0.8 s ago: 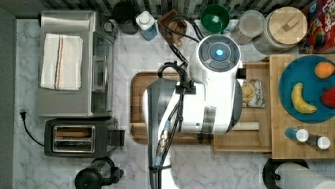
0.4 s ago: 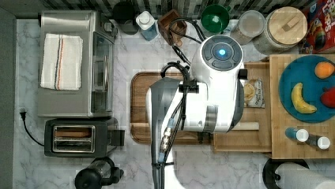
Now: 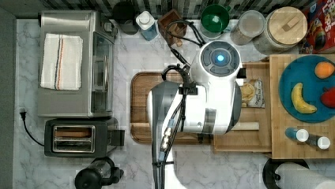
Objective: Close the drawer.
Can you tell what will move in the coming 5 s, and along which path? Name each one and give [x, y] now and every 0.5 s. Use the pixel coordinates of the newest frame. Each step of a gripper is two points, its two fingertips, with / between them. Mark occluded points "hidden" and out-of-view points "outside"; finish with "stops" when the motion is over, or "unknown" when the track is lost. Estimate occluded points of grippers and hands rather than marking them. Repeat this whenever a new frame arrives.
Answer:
wooden drawer: [243, 107] [243, 107] [243, 107] [243, 107] [243, 107] [243, 107] [245, 107] [259, 107] [282, 107] [291, 107] [296, 107]
bag of potato chips: [241, 94] [241, 94] [241, 94] [241, 94] [241, 94] [241, 94] [244, 94] [257, 94] hidden hidden hidden
stick of butter: [244, 126] [244, 126] [244, 126] [244, 126] [244, 126] [244, 126] [247, 126] [260, 126] hidden hidden hidden
gripper: [203, 90]/[193, 82] [199, 97]/[176, 93] [183, 98]/[174, 98] [181, 94]/[176, 95] [183, 95]/[179, 95] [195, 102]/[191, 103] [200, 105]/[196, 105] [212, 101]/[208, 102] [238, 102]/[234, 103] [254, 100]/[250, 101] [253, 100]/[249, 101]

